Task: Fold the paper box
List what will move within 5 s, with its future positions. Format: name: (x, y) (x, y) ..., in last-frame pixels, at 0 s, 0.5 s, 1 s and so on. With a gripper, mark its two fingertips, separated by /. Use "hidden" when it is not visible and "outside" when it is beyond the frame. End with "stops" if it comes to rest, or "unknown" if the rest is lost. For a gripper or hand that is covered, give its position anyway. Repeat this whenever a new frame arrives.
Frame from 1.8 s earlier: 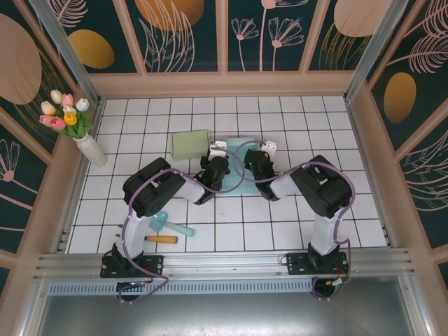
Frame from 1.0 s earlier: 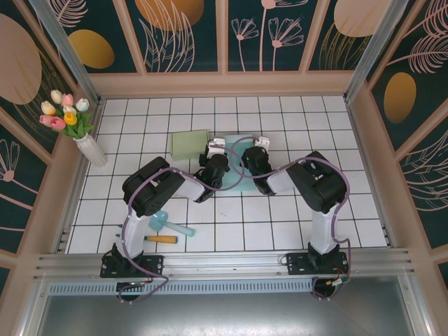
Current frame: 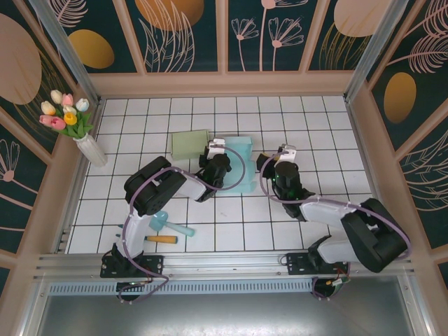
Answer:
light blue paper box: (234, 165) (228, 179) (221, 192) (219, 198) (223, 193) (224, 190) (224, 190) (224, 190) (224, 190) (224, 187) (224, 184)
robot's left gripper: (210, 146)/(211, 146) (219, 138)/(221, 138) (232, 139)/(233, 140) (228, 176)/(228, 178) (236, 170)/(232, 179) (238, 154)/(238, 164) (206, 148)/(220, 154) (194, 189)/(208, 192) (197, 197)/(212, 201) (190, 187)/(202, 189) (202, 168)/(206, 170)
robot's right gripper: (263, 154)/(273, 156) (281, 158)/(291, 161) (299, 166)/(309, 168) (296, 173)/(306, 175) (295, 173)/(305, 176) (296, 173)/(306, 176) (286, 172)/(297, 174) (275, 174)/(286, 175) (263, 176)/(275, 176) (262, 174)/(274, 174) (259, 172)/(272, 172)

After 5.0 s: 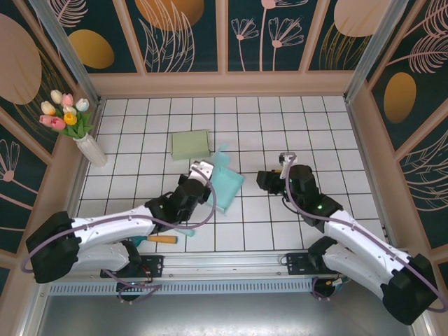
light blue paper box: (224, 184) (229, 182) (231, 183) (232, 185) (232, 186) (232, 187) (233, 188) (234, 191) (234, 194) stops
robot's left gripper: (202, 169)/(206, 171) (217, 160)/(218, 161) (225, 167)/(226, 168) (226, 169)/(227, 169) (227, 171)/(228, 172) (228, 173)/(228, 174) stops
robot's right gripper: (259, 172)/(272, 172) (260, 165)/(272, 159) (257, 169)/(265, 159) (255, 168)/(259, 159) (251, 167)/(254, 158) (250, 169)/(253, 159) (250, 170)/(253, 159) (251, 172)/(253, 160) (245, 170)/(245, 162) (250, 169)/(251, 155) (259, 170)/(258, 157)

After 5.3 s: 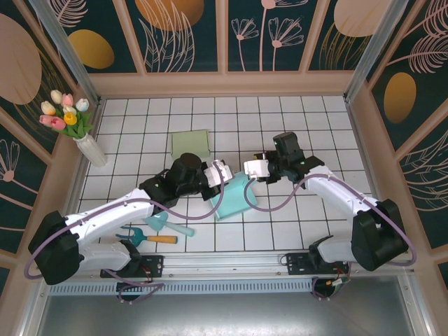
light blue paper box: (233, 196) (233, 196) (232, 197) (230, 195) (228, 186) (229, 170) (231, 166) (231, 167) (231, 167) (231, 169) (231, 172)
robot's left gripper: (228, 177)/(229, 178) (229, 178)/(229, 179) (228, 178)/(229, 179) (228, 179)/(229, 180) (216, 164)/(222, 172) (174, 154)/(194, 153) (174, 143)/(191, 130) (204, 151)/(212, 138) (210, 154)/(217, 142) (215, 154)/(223, 142) (210, 162)/(216, 153)
robot's right gripper: (255, 173)/(254, 161) (252, 175)/(251, 165) (251, 178)/(249, 169) (246, 180)/(245, 176) (245, 172)/(245, 171) (251, 158)/(251, 157) (252, 158)/(252, 157) (252, 160)/(252, 159) (251, 161)/(252, 160) (251, 158)/(251, 157) (250, 165)/(250, 164)

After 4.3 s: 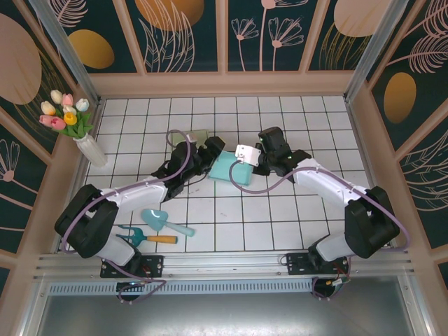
robot's left gripper: (216, 155)/(224, 143) (212, 159)/(219, 150) (210, 164)/(216, 155) (212, 165)/(218, 156) (213, 164)/(219, 155) (218, 160)/(225, 150) (211, 162)/(218, 153) (192, 156)/(203, 147) (191, 147)/(204, 139) (201, 149)/(213, 141) (209, 152)/(219, 144)

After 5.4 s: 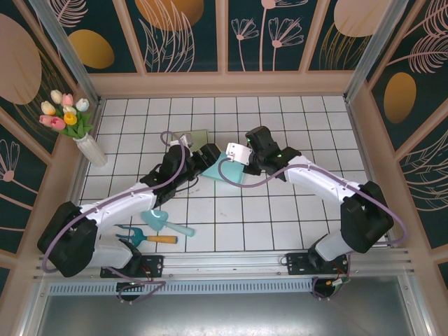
light blue paper box: (223, 167) (223, 169) (223, 169) (223, 171) (225, 177) (225, 180) stops
robot's left gripper: (208, 156)/(218, 148) (189, 146)/(205, 138) (204, 150)/(218, 142) (209, 152)/(219, 143) (209, 161)/(217, 154) (204, 169)/(212, 162) (198, 177)/(205, 170) (195, 180)/(203, 173) (192, 184)/(200, 177) (190, 194)/(200, 187) (189, 193)/(200, 187)
robot's right gripper: (244, 158)/(244, 157) (244, 161)/(244, 160) (244, 160)/(244, 159) (244, 160)/(245, 159) (245, 167)/(245, 166) (243, 175)/(244, 170) (239, 190)/(241, 179) (242, 189)/(247, 176) (251, 168)/(269, 164) (241, 171)/(257, 175) (236, 177)/(248, 179)

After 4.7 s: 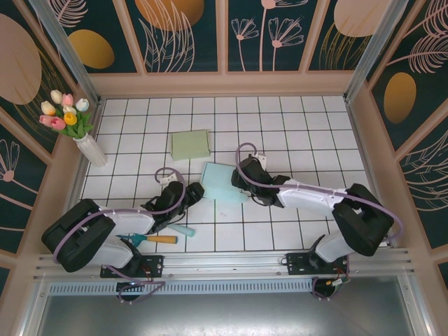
robot's left gripper: (191, 193)/(200, 187) (188, 188)/(199, 183) (190, 178)/(207, 170) (196, 183)/(214, 176) (200, 186)/(218, 179) (196, 190)/(215, 181) (197, 190)/(215, 179) (200, 194)/(216, 184) stops
robot's right gripper: (238, 175)/(252, 178) (235, 176)/(247, 178) (236, 179)/(248, 180) (236, 179)/(248, 181) (236, 180)/(247, 181) (236, 180)/(247, 181) (236, 180)/(247, 181) (236, 180)/(247, 181) (238, 181)/(249, 183) (238, 185)/(248, 186) (237, 193)/(245, 194)

